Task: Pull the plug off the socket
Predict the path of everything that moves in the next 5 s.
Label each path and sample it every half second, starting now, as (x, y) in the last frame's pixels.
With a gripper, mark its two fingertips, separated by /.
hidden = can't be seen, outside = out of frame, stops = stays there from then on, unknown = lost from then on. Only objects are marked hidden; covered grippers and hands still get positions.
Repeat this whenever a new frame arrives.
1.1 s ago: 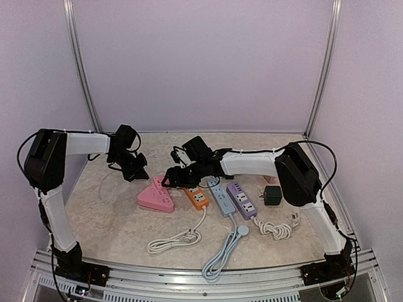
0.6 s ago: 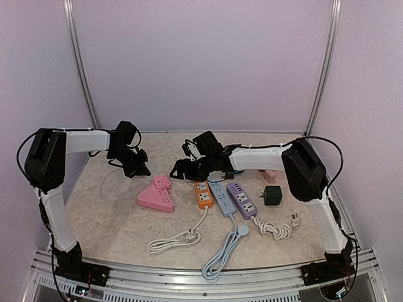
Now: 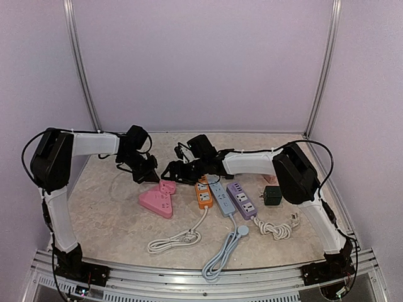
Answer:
pink plug adapter: (167, 187) (167, 187) (167, 187) (167, 187) (165, 185) (166, 184) (166, 184) (164, 177) (164, 170) (181, 164) (225, 153)
robot's left gripper: (159, 180)/(159, 180) (145, 176)/(145, 176) (153, 187)/(153, 187) (158, 189)/(158, 189) (159, 189)/(159, 189) (159, 189)/(159, 189) (158, 190)/(158, 190) (159, 190)/(159, 190) (161, 189)/(161, 189) (159, 188)/(159, 188) (155, 177)/(155, 177)
robot's right gripper: (162, 178)/(175, 181) (163, 181)/(174, 184) (164, 185)/(174, 188) (165, 185)/(174, 188) (164, 180)/(170, 182) (163, 184)/(168, 186) (166, 184)/(168, 185) (166, 182)/(168, 184) (163, 171)/(164, 173) (175, 166)/(177, 167) (224, 154)/(226, 155)

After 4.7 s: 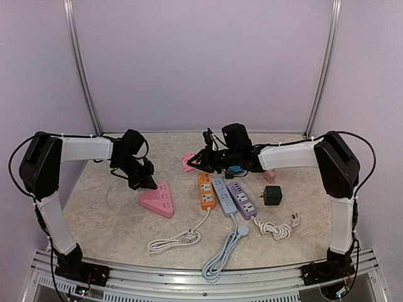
pink plug adapter: (189, 162) (245, 152) (293, 162) (295, 177) (296, 185) (294, 187) stops
robot's left gripper: (156, 187)/(156, 187) (155, 172)/(155, 172) (153, 170)/(153, 170) (149, 171)/(149, 171) (149, 171)/(149, 171) (149, 172)/(149, 172) (150, 172)/(150, 172) (149, 171)/(149, 171) (125, 165)/(143, 153) (92, 160)/(111, 148) (78, 168)/(95, 159)
robot's right gripper: (189, 163)/(191, 164) (247, 149)/(250, 150) (292, 160)/(295, 160) (294, 176)/(297, 176) (295, 184)/(299, 184) (291, 186)/(298, 185) (288, 185)/(297, 184) (285, 179)/(298, 178) (282, 149)/(304, 152) (294, 147)/(317, 150) (311, 151)/(333, 155)

